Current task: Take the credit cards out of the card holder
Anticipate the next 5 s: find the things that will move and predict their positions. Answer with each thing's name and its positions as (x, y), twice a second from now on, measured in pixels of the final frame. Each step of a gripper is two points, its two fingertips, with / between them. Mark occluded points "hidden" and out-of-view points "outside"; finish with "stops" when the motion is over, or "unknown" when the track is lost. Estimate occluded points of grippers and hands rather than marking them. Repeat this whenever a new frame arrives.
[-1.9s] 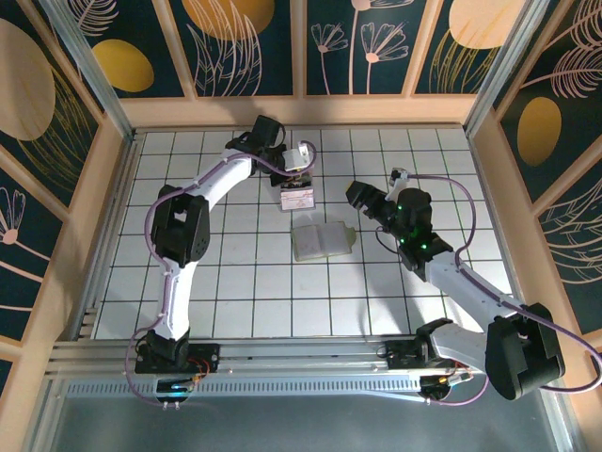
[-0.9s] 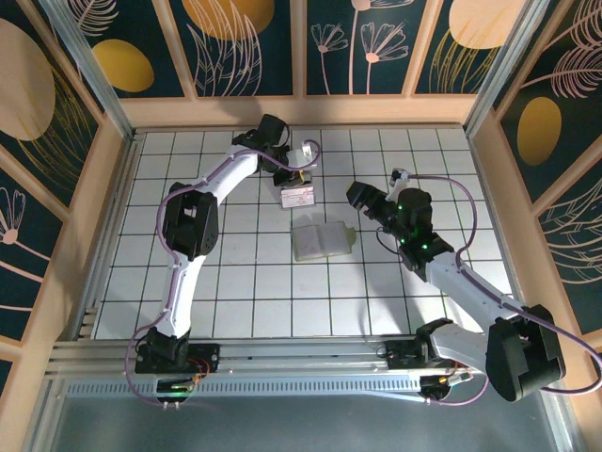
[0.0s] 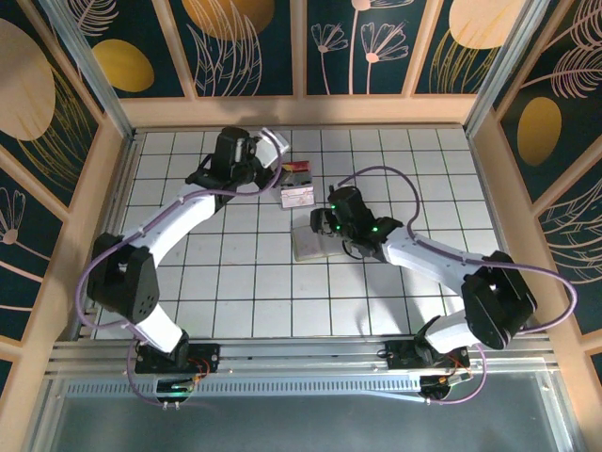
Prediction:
robot's left gripper: (269, 146)/(286, 164) (223, 161)/(258, 159) (206, 177)/(237, 164) (206, 179)/(237, 166) (207, 180)/(238, 167) (207, 180)/(238, 167) (206, 180)/(238, 167) (207, 180)/(239, 169) (209, 186)/(241, 175) (203, 190)/(234, 177) (201, 192)/(233, 178)
robot's right gripper: (315, 213)/(332, 212) (296, 236)/(312, 232) (295, 240)/(314, 235) (296, 244)/(315, 238) (300, 242)/(312, 239) (307, 236)/(320, 232) (325, 229)/(338, 227) (339, 230)/(351, 229) (343, 217)/(352, 218) (293, 233)/(301, 231) (293, 245)/(307, 241)

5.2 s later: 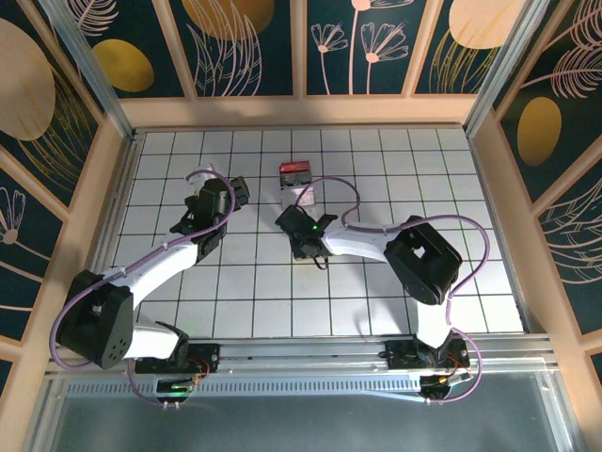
green card holder with clear sleeves: (323, 241) (322, 243) (322, 243) (323, 242) (329, 238) (334, 235) (337, 234) (340, 234) stops
robot's left gripper: (202, 192)/(233, 178) (202, 192)/(233, 179) (202, 192)/(233, 179) (202, 192)/(233, 179) (213, 193)/(246, 184) (232, 194)/(266, 190) (248, 202)/(282, 203) (278, 212)/(309, 223) (282, 217)/(311, 230) (287, 228)/(316, 240) (282, 229)/(313, 238)
robot's right gripper: (299, 244)/(312, 240) (296, 247)/(313, 242) (296, 248)/(314, 244) (301, 246)/(310, 244) (317, 239)/(319, 238) (326, 234)/(331, 234) (337, 235)/(345, 236) (344, 231)/(354, 233) (353, 232)/(363, 235) (355, 227)/(364, 229) (346, 212)/(351, 213)

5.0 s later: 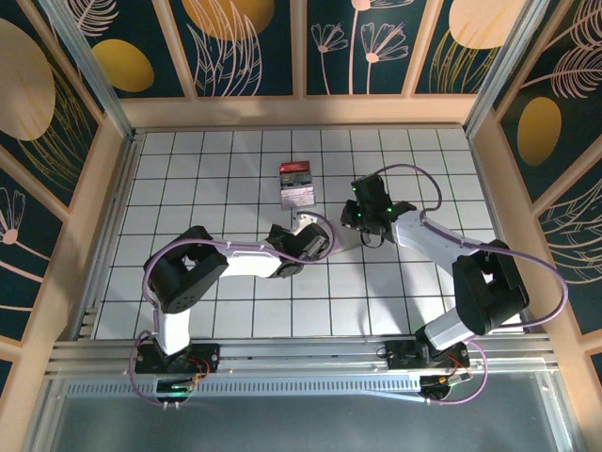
green card holder with clear sleeves: (341, 234) (340, 236) (340, 236) (340, 236) (340, 236) (336, 238) (332, 240) stops
pale pink credit card: (327, 237) (326, 240) (325, 240) (325, 240) (325, 240) (321, 241) (316, 243) stops
robot's left gripper: (282, 229)/(313, 238) (280, 228)/(311, 234) (275, 228)/(306, 231) (272, 227)/(303, 230) (273, 227)/(304, 230) (262, 229)/(294, 230) (259, 228)/(290, 229) (263, 231)/(295, 233) stops
robot's right gripper: (346, 212)/(351, 213) (337, 228)/(341, 229) (333, 232)/(338, 233) (331, 232)/(339, 235) (329, 232)/(339, 234) (311, 239)/(319, 241) (314, 237)/(320, 238) (315, 234)/(322, 236) (314, 234)/(321, 235) stops

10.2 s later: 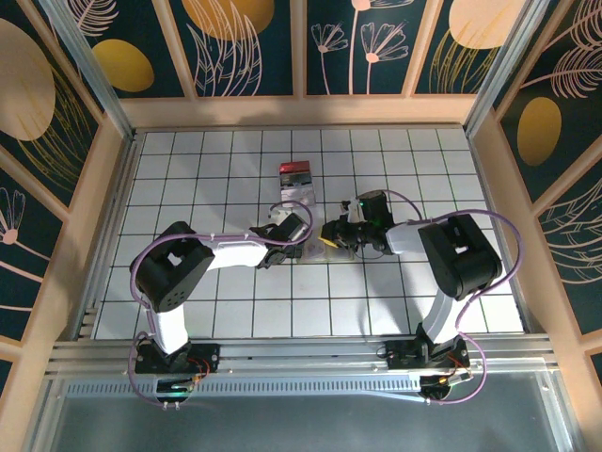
pale pink credit card: (314, 244) (315, 244) (317, 244) (317, 244) (317, 244) (317, 244) (317, 244) (317, 243) (321, 241) (330, 235) (339, 229)
robot's left gripper: (262, 235)/(293, 238) (262, 235)/(293, 238) (262, 236)/(293, 237) (265, 233)/(297, 236) (274, 229)/(305, 232) (274, 231)/(305, 234) (273, 231)/(304, 234) (273, 231)/(304, 234) (273, 231)/(304, 234) (273, 231)/(304, 233) (271, 225)/(303, 227)
robot's right gripper: (318, 233)/(320, 234) (320, 233)/(321, 233) (323, 234)/(324, 234) (323, 234)/(324, 234) (323, 234)/(324, 235) (321, 231)/(323, 232) (323, 232)/(323, 233) (317, 235)/(319, 236) (323, 233)/(324, 234) (332, 229)/(333, 229) (342, 221)/(342, 221)

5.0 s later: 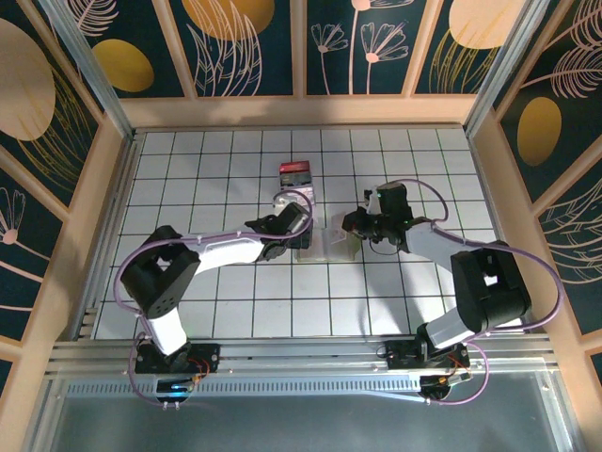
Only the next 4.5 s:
pale pink credit card: (339, 229) (331, 214) (324, 202) (321, 198) (311, 183) (303, 181) (300, 188) (298, 194) stops
robot's left gripper: (271, 225)/(303, 227) (287, 200)/(314, 197) (297, 197)/(315, 193) (317, 192)/(318, 192) (309, 182)/(309, 182) (298, 181)/(298, 181) (294, 189)/(294, 189) stops
robot's right gripper: (342, 221)/(342, 221) (339, 207)/(339, 207) (332, 190)/(332, 190) (330, 190)/(330, 190) (333, 188)/(338, 190) (349, 190)/(358, 193) (359, 189)/(372, 193) (361, 188)/(379, 194) stops

